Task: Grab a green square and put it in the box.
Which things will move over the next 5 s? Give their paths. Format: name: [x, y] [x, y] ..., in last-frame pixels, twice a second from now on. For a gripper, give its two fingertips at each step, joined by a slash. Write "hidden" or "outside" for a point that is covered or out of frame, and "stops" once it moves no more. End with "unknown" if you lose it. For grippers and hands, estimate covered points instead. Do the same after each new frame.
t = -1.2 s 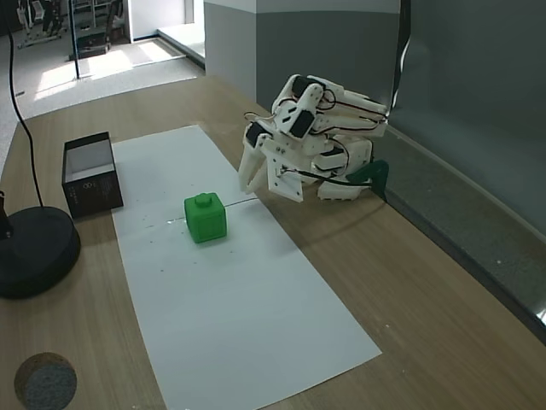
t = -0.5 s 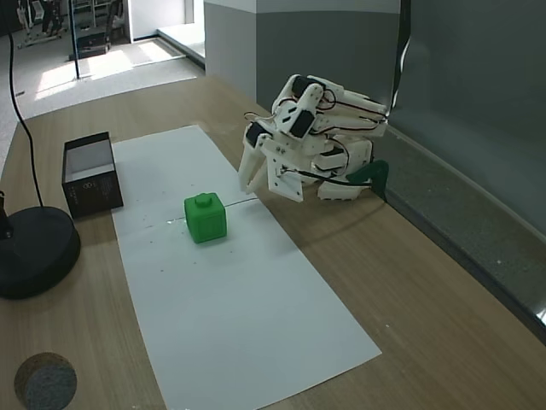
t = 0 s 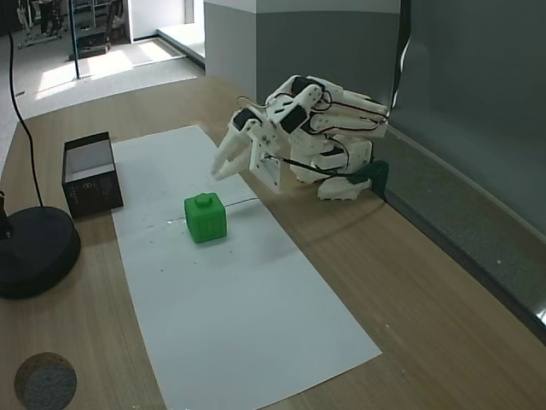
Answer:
green cube block: [206, 218] [206, 218] [206, 218] [206, 218] [206, 218] [162, 156] [116, 90] hidden hidden [96, 171] [96, 171]
gripper: [218, 178]/[217, 178] [213, 134]/[193, 110] [243, 163]/[208, 165] [237, 189]/[189, 199] [232, 214]/[185, 228] [222, 216]/[202, 221] [120, 79]/[106, 65] [86, 129]/[74, 116] [97, 157]/[79, 142] [103, 144]/[90, 133] [170, 72]/[170, 71]

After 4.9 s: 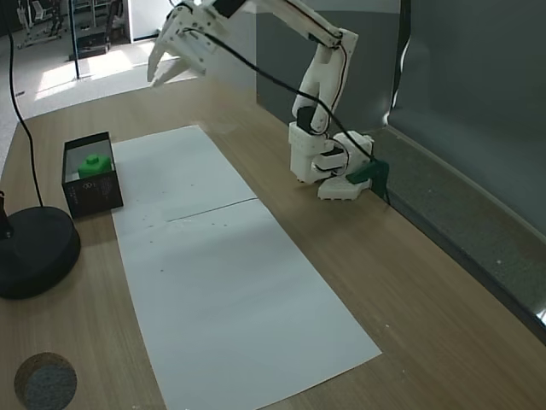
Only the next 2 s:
gripper: [150, 84]/[150, 84] [218, 61]/[218, 61] [201, 150]/[193, 140] [217, 180]/[217, 180] [241, 192]/[241, 192]

